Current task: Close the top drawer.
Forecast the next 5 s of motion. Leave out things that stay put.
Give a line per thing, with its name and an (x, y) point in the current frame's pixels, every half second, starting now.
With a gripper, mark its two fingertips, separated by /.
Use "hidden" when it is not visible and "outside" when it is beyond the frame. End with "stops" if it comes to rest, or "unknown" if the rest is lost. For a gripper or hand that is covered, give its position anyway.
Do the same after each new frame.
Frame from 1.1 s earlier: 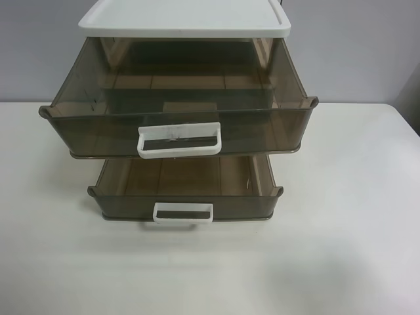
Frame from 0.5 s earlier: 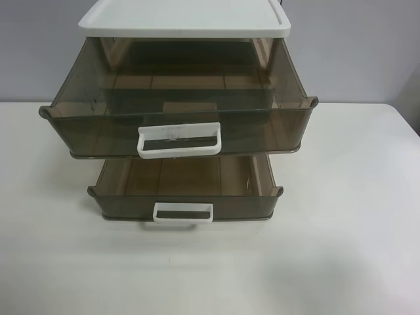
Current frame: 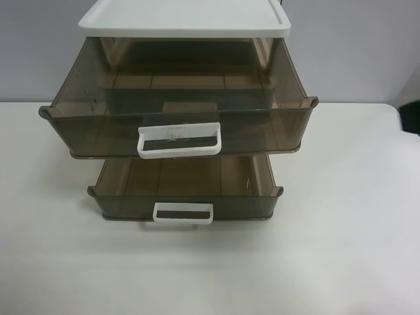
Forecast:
smoky translucent drawer with white handle: (179, 99) (179, 99) (179, 99) (178, 91) (180, 78) (183, 68) (186, 60) stops
black robot gripper: (399, 109)/(403, 129) (175, 178)/(193, 193) (118, 310)/(142, 314) (134, 259)/(150, 265) (148, 201)/(161, 209) (151, 158)/(162, 166) (144, 122)/(154, 129) (183, 104)/(195, 114) (287, 85)/(301, 101) outside outside

